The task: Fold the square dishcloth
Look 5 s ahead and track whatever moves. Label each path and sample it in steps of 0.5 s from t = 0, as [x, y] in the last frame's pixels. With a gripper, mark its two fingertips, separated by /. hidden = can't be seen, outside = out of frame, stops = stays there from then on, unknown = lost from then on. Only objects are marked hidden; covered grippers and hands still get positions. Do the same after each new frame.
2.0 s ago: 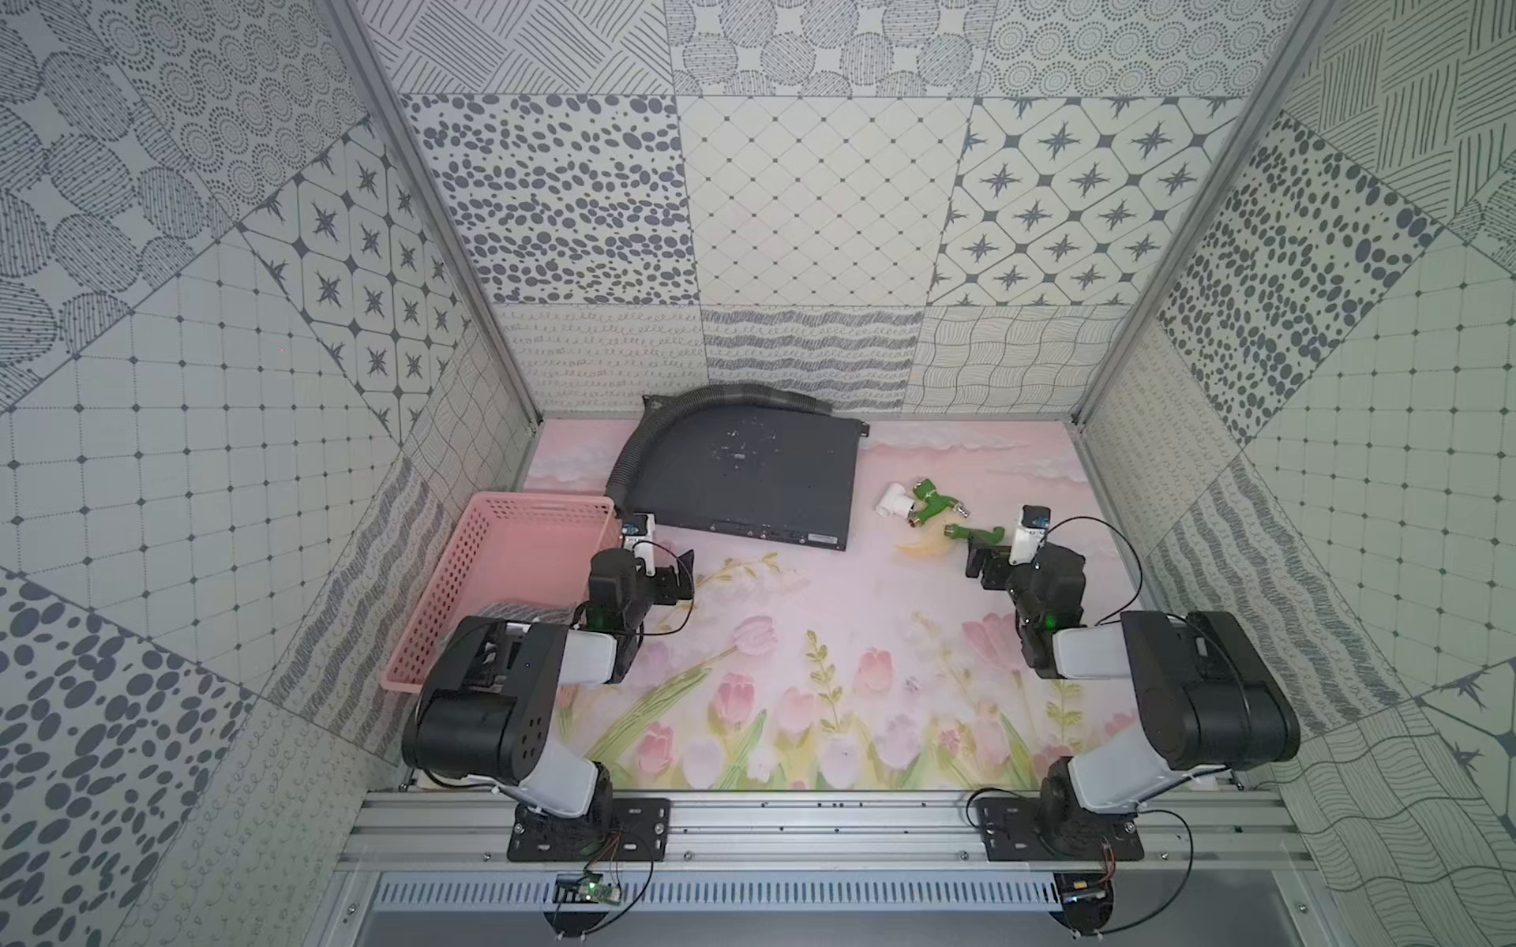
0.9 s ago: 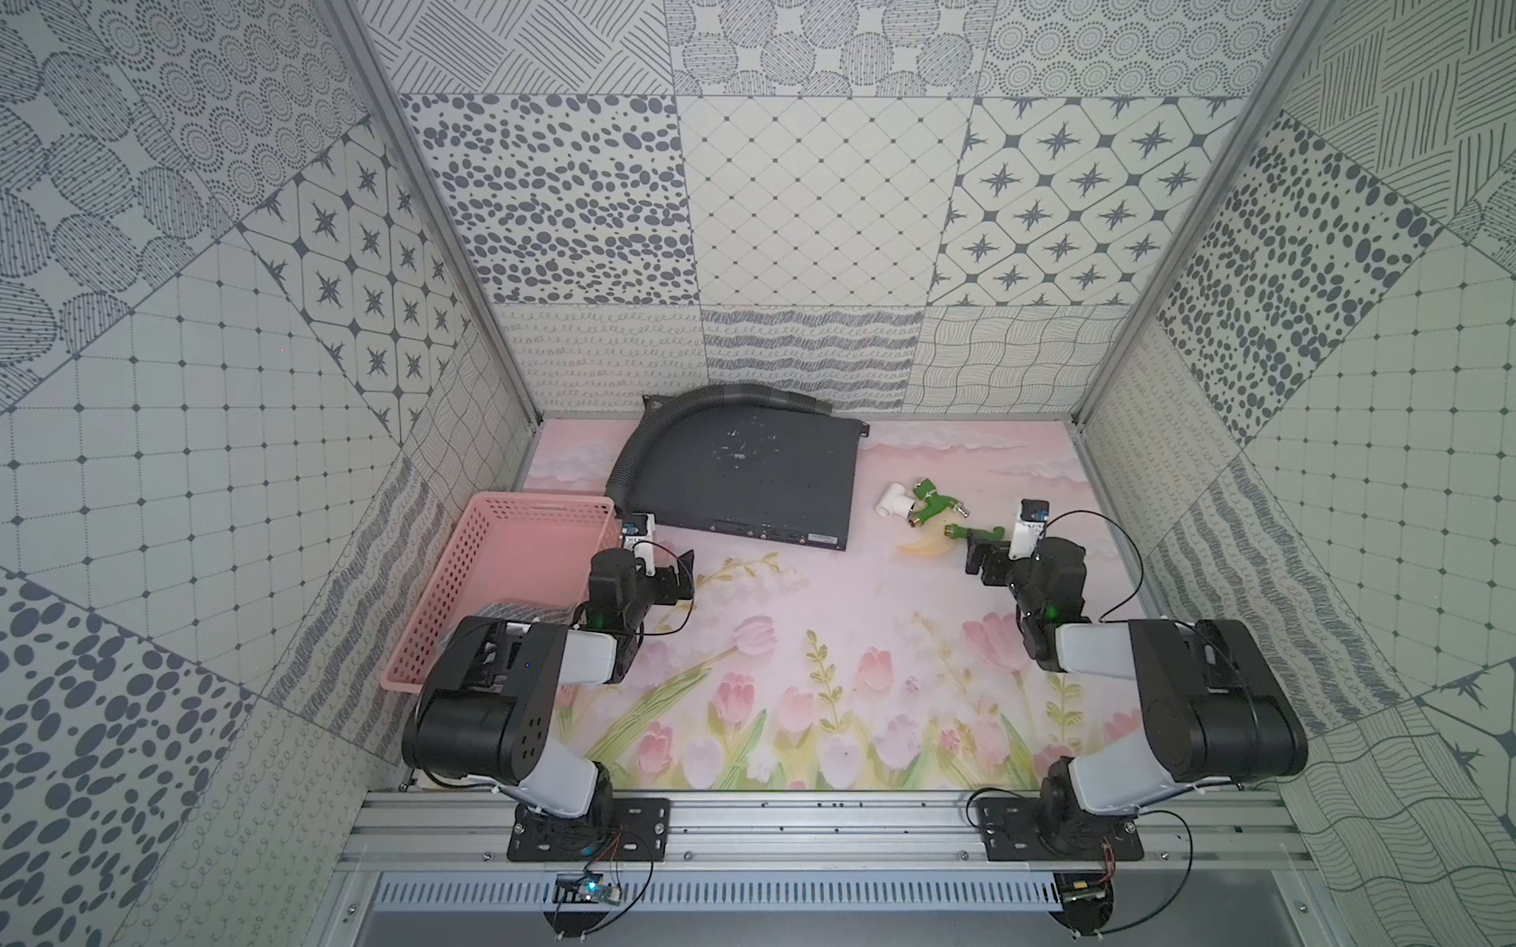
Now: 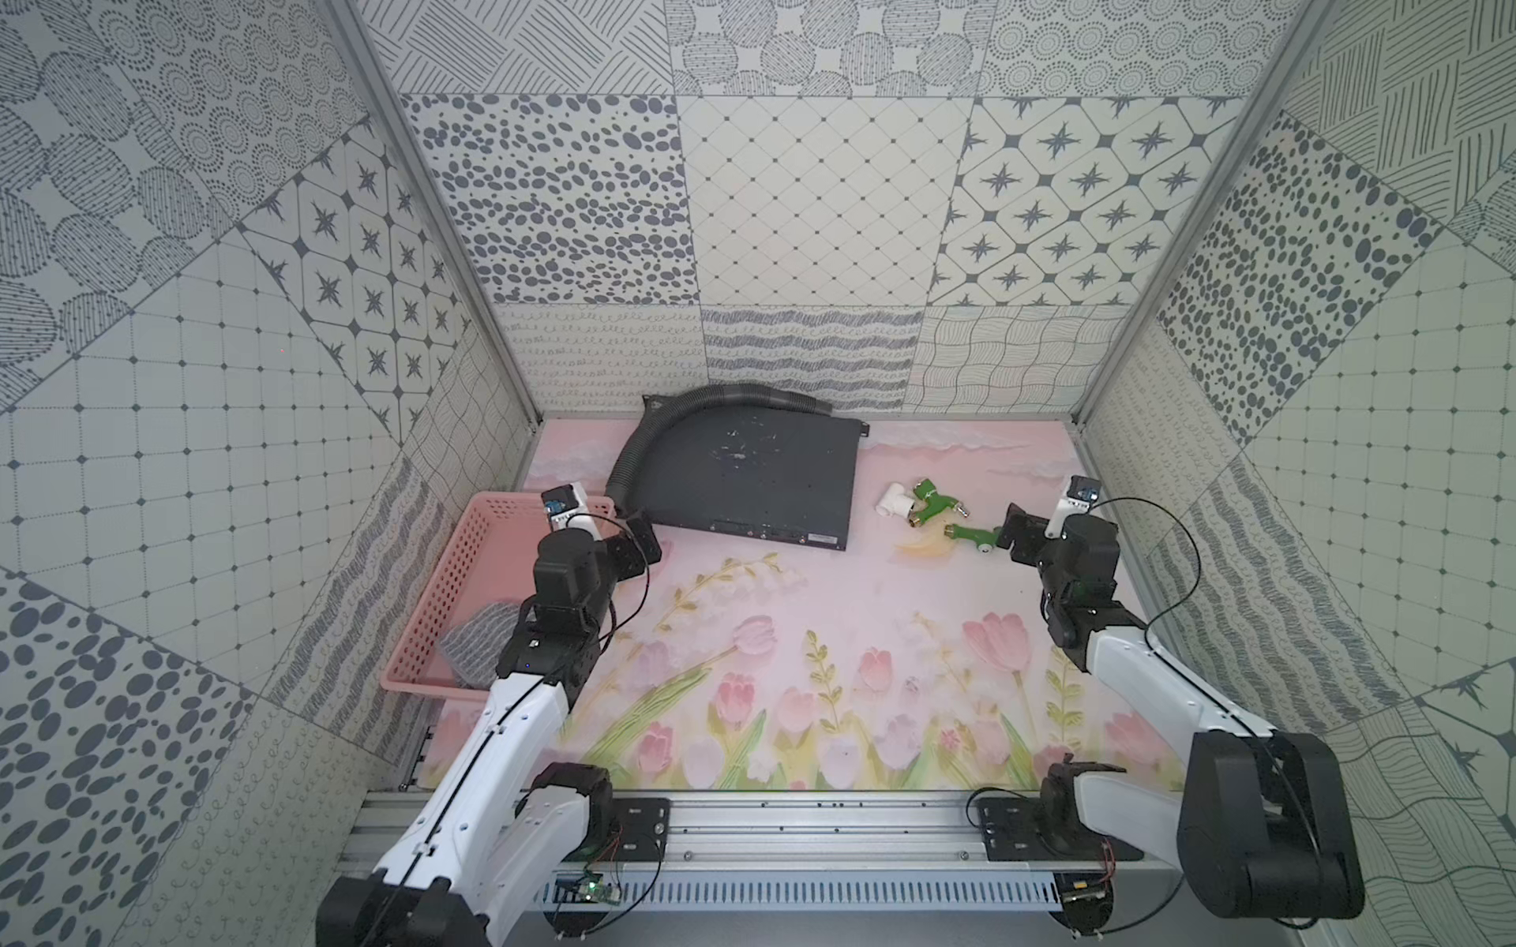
grey striped dishcloth: [507, 639] [507, 639] [507, 639] [507, 640] [507, 644] [502, 651] [502, 649] [508, 621] [610, 525] [815, 551] [861, 591]
robot's left gripper: [586, 531]/[644, 512] [525, 609]/[582, 565] [484, 661]/[531, 605] [484, 666]/[519, 613] [492, 687]/[519, 633] [511, 687]/[535, 636] [522, 663]/[523, 661] [510, 615]/[511, 613] [596, 486]/[598, 485] [833, 514]/[834, 514] [844, 628]/[864, 628]
robot's right gripper: [1010, 506]/[1066, 520] [1007, 512]/[1064, 526] [1007, 513]/[1063, 527] [1003, 513]/[1058, 527] [1001, 513]/[1057, 527] [998, 513]/[1053, 526] [997, 513]/[1052, 526] [995, 513]/[1050, 525] [998, 513]/[1053, 526] [1009, 515]/[1066, 532] [969, 545]/[1027, 558]

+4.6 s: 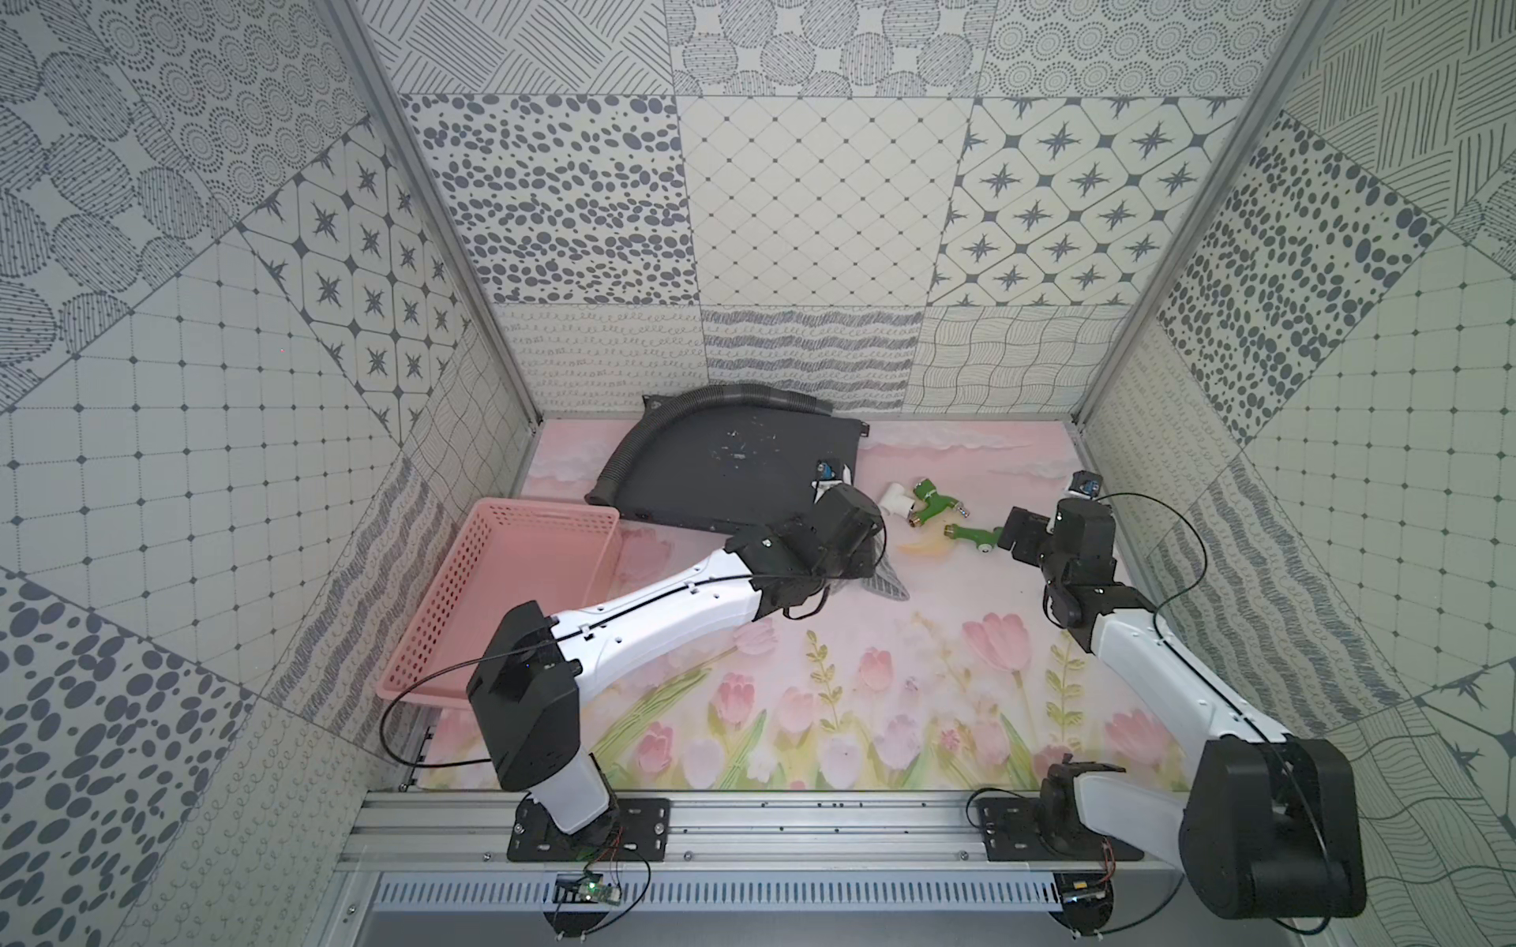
grey striped dishcloth: [860, 563] [861, 598] [862, 620] [862, 620] [862, 620] [862, 620] [862, 620] [868, 619] [883, 614] [894, 615] [895, 617]
robot's left gripper: [854, 535]/[856, 536] [834, 643]/[867, 644] [798, 648]/[852, 637] [738, 644]/[782, 613] [703, 652]/[742, 613] [692, 663]/[728, 619] [689, 665]/[725, 621] [699, 649]/[739, 610] [784, 628]/[826, 616] [827, 646]/[863, 648] [817, 633]/[857, 635]
robot's right gripper: [1011, 513]/[1069, 531] [950, 559]/[1008, 569] [896, 582]/[954, 582] [851, 590]/[901, 577] [807, 618]/[836, 599] [802, 628]/[820, 615] [814, 626]/[820, 623] [825, 581]/[825, 581] [925, 562]/[925, 562] [955, 573]/[955, 573] [969, 575]/[969, 575]

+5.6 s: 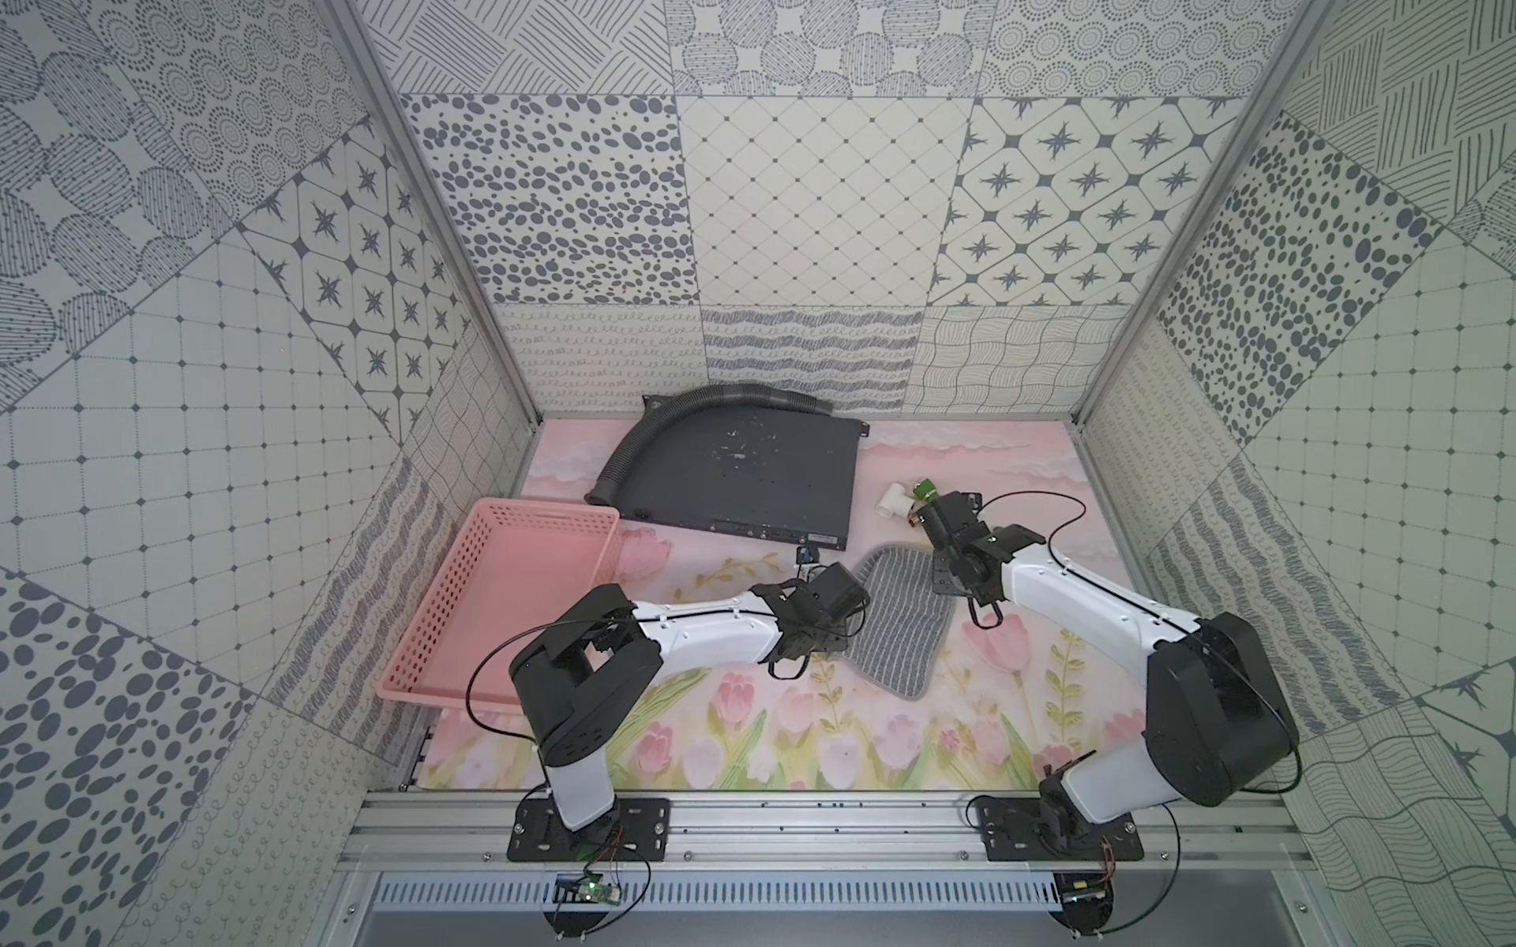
grey striped dishcloth: [895, 618] [895, 618] [886, 623] [870, 631] [871, 636] [873, 639] stops
robot's left gripper: [808, 626]/[839, 625] [824, 631]/[841, 631] [800, 635]/[801, 635] [757, 636]/[758, 636] [765, 649]/[766, 649] [777, 667]/[778, 667] [765, 683]/[793, 675] [792, 623]/[826, 616] [791, 609]/[825, 604] [814, 590]/[844, 589] [824, 597]/[848, 597]
robot's right gripper: [966, 575]/[966, 575] [963, 574]/[963, 574] [970, 572]/[970, 572] [977, 583]/[977, 583] [933, 603]/[960, 606] [910, 678]/[924, 679] [939, 692]/[953, 696] [986, 665]/[1000, 670] [958, 643]/[970, 647] [921, 680]/[927, 681] [929, 704]/[933, 706]

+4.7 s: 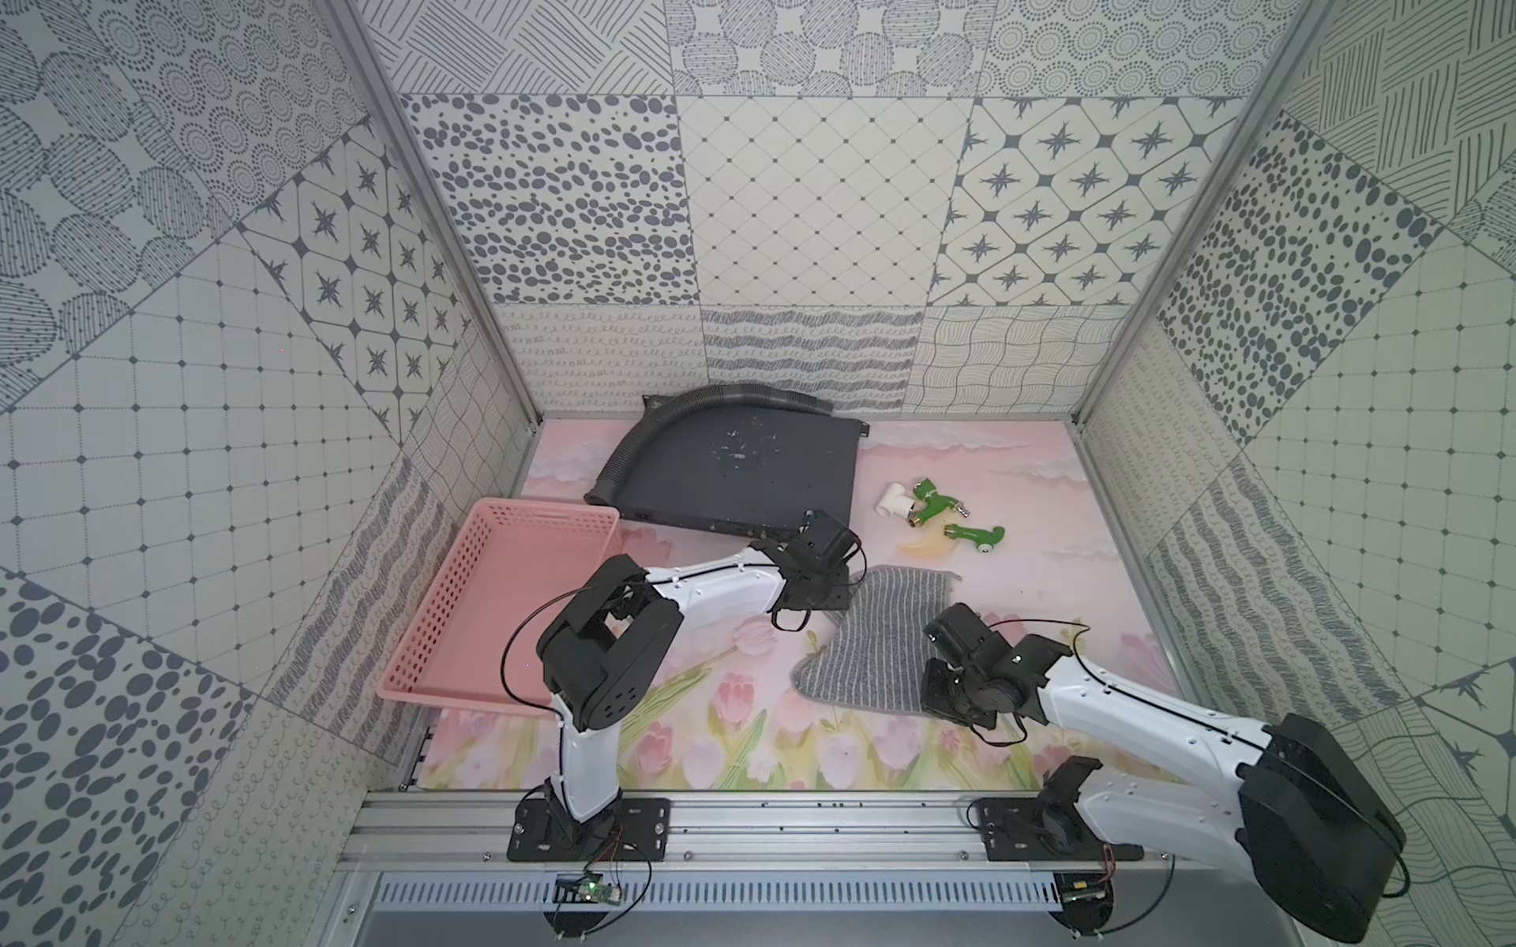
robot's left gripper: [817, 593]/[847, 593] [831, 598]/[836, 598] [814, 577]/[815, 577] [803, 546]/[825, 555] [781, 553]/[815, 564] [774, 580]/[805, 584] [783, 579]/[808, 580] [793, 576]/[802, 575] stops
robot's right gripper: [926, 703]/[932, 705] [931, 698]/[935, 700] [943, 682]/[947, 685] [939, 638]/[953, 644] [940, 560]/[964, 567] [919, 547]/[947, 555] [910, 553]/[935, 561] [914, 544]/[924, 548] [923, 544]/[923, 544] [936, 522]/[936, 522] [939, 525]/[939, 525]

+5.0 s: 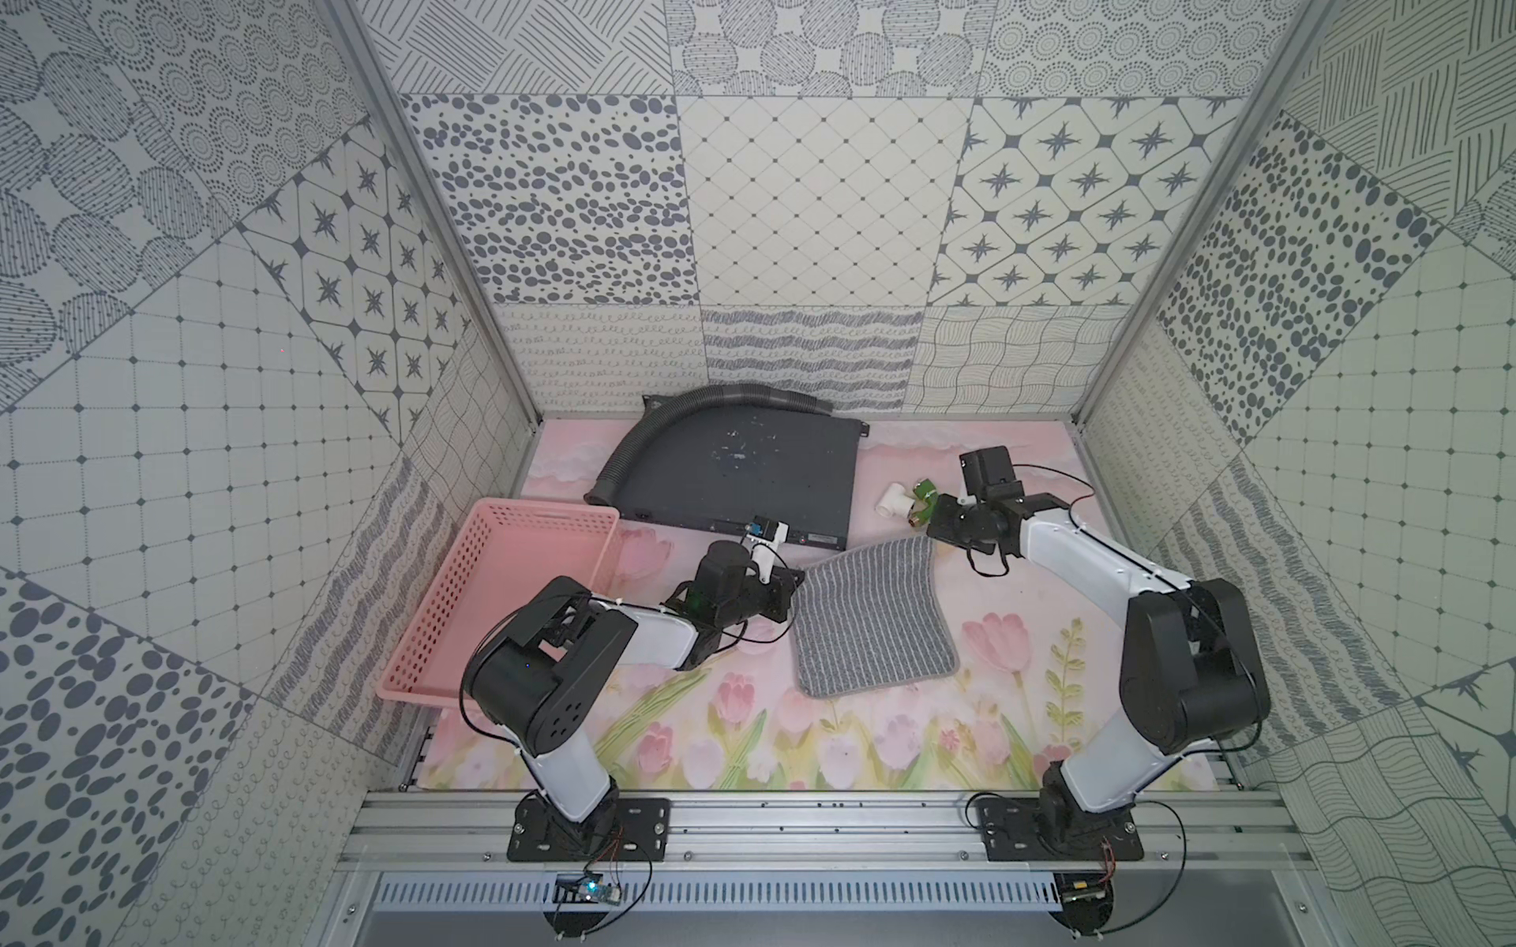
grey striped dishcloth: [872, 618] [874, 632] [876, 651] stops
robot's left gripper: [803, 577]/[804, 577] [811, 602]/[812, 603] [819, 647]/[820, 648] [806, 657]/[821, 669] [806, 666]/[828, 685] [806, 645]/[832, 667] [850, 665]/[867, 677] [831, 680]/[851, 689] [820, 689]/[837, 696] [819, 695]/[823, 696] [814, 703]/[815, 703]
robot's right gripper: [939, 526]/[939, 526] [949, 565]/[949, 565] [958, 595]/[958, 595] [960, 611]/[960, 611] [958, 618]/[965, 621] [957, 622]/[969, 630] [971, 627]/[986, 636] [971, 635]/[986, 644] [961, 645]/[970, 650] [964, 642]/[964, 642] [968, 660]/[974, 663]

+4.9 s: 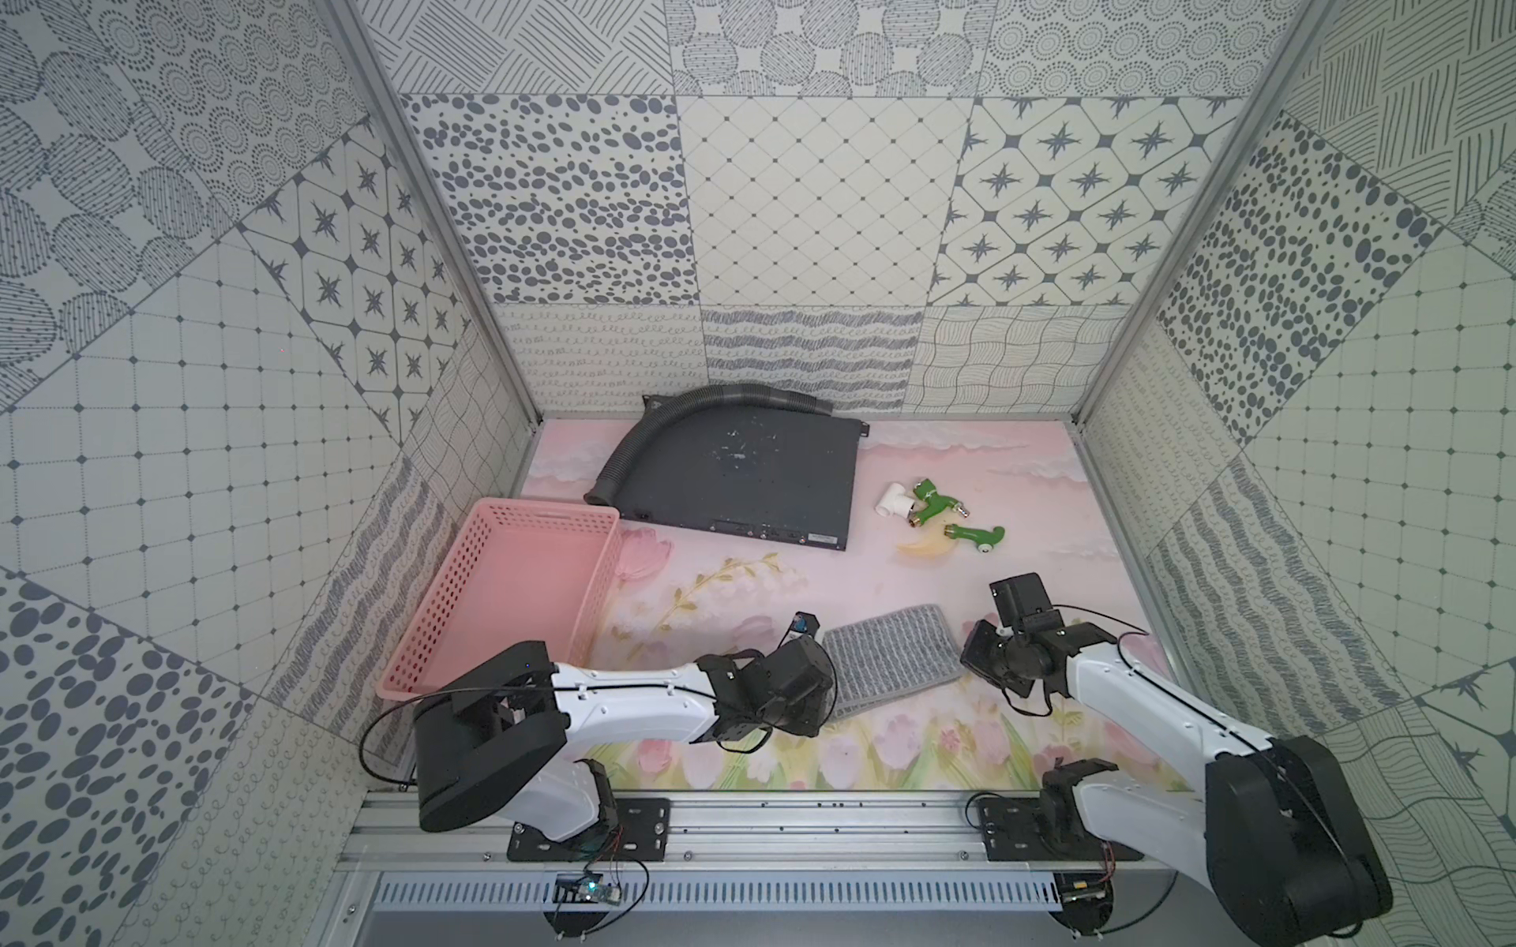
grey striped dishcloth: [879, 661] [877, 662] [876, 663] [876, 663] [875, 663] [872, 663] [843, 660] [824, 657] [815, 653] [818, 650] [831, 647]
robot's left gripper: [815, 700]/[818, 701] [804, 704]/[813, 707] [788, 684]/[812, 689] [774, 698]/[800, 695] [786, 704]/[809, 700] [794, 700]/[803, 698] [762, 684]/[763, 684] [736, 669]/[737, 668] [729, 664]/[730, 664] [738, 652]/[740, 652] [773, 644]/[775, 644]
robot's right gripper: [969, 661]/[972, 662] [971, 656]/[982, 663] [957, 625]/[971, 630] [938, 636]/[951, 639] [928, 639]/[940, 643] [927, 638]/[940, 641] [912, 637]/[925, 641] [872, 613]/[879, 615] [867, 615]/[873, 616] [861, 591]/[871, 593] [881, 636]/[890, 639]

